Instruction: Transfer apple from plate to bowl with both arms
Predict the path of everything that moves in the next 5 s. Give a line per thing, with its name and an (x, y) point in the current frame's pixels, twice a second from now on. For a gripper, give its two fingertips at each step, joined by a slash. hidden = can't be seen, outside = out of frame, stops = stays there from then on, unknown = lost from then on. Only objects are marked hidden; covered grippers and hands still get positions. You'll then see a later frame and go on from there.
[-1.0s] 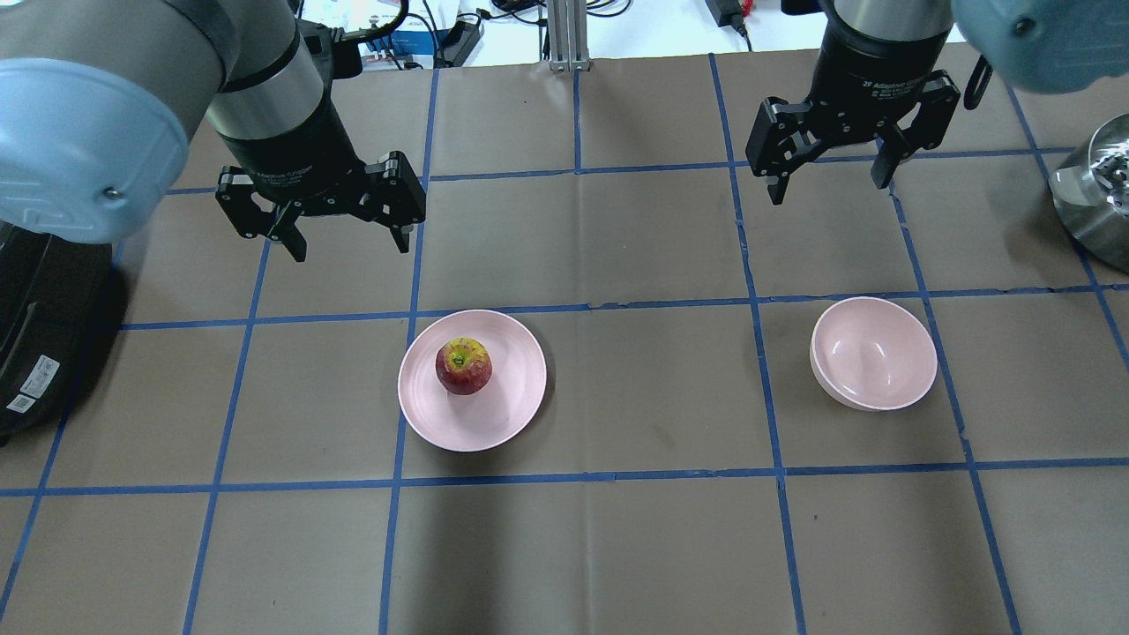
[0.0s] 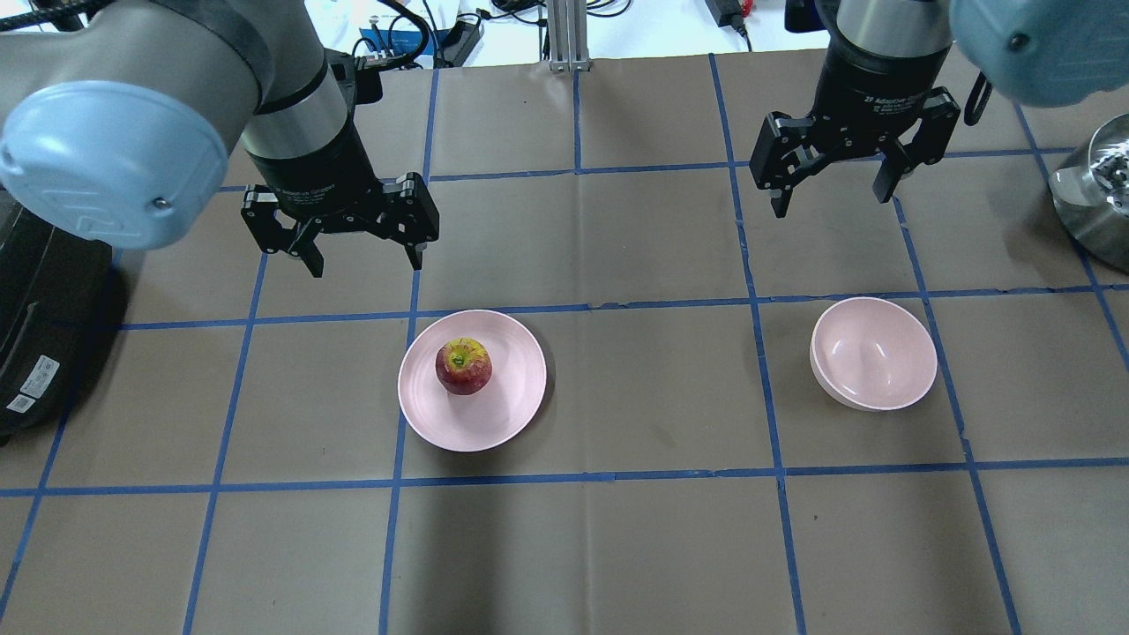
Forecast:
red apple: (464, 365) (464, 365) (464, 365) (472, 366) (478, 362) (472, 331) (472, 291) (480, 294) (488, 297) (527, 301) (578, 306)
pink bowl: (873, 355) (873, 355) (873, 355) (873, 355) (872, 354) (841, 344) (761, 322) (715, 330) (674, 338) stops
robot's left gripper: (325, 270)/(415, 263) (377, 307)/(457, 302) (427, 349)/(495, 345) (447, 369)/(511, 368) (454, 365)/(506, 364) (448, 336)/(500, 335) (445, 292)/(505, 291) (450, 290)/(512, 287) (459, 299)/(521, 297) (476, 305)/(537, 300) (551, 312)/(606, 300)
robot's right gripper: (781, 209)/(875, 196) (861, 237)/(948, 229) (893, 304)/(969, 300) (895, 332)/(965, 330) (900, 358)/(943, 357) (910, 345)/(912, 345) (812, 324)/(814, 324) (733, 325)/(736, 325) (729, 342)/(732, 342) (721, 343)/(746, 345) (730, 265)/(803, 270)

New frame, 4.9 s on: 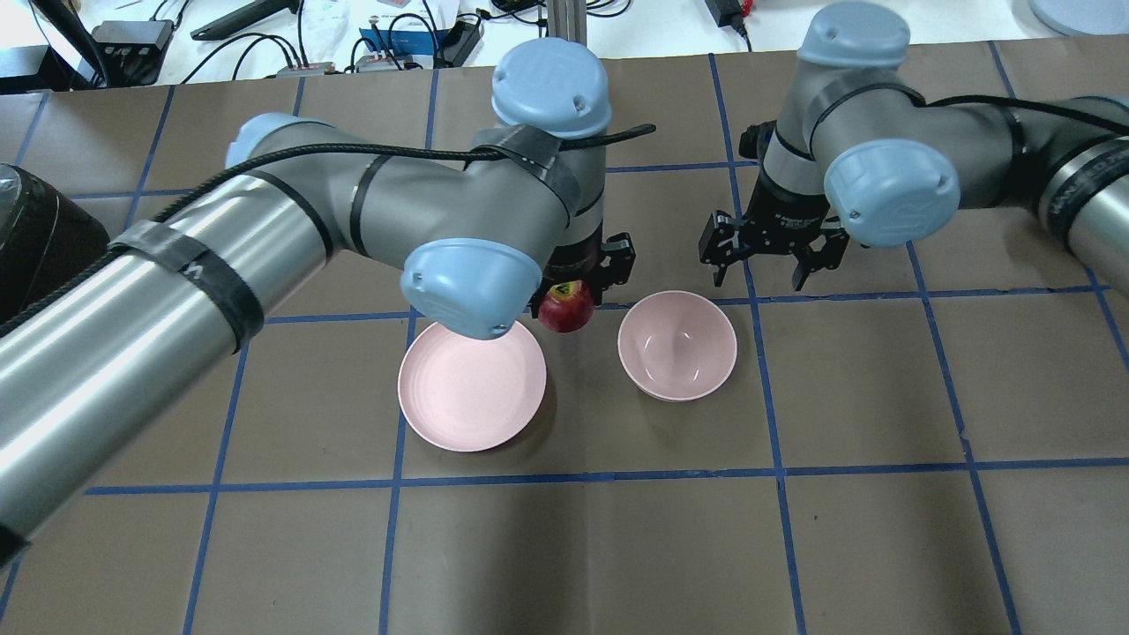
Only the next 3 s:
red apple: (564, 303) (641, 318) (657, 331) (673, 344) (680, 349) stops
robot's left gripper: (537, 310)/(593, 299) (619, 327)/(671, 314) (653, 351)/(703, 339) (648, 349)/(714, 334) (607, 324)/(681, 309) (455, 282)/(542, 276) (319, 247)/(412, 240)
robot's right gripper: (723, 281)/(790, 285) (791, 211)/(879, 216) (837, 211)/(933, 214) (874, 217)/(972, 218) (864, 214)/(960, 217) (790, 212)/(882, 217) (749, 197)/(842, 200)

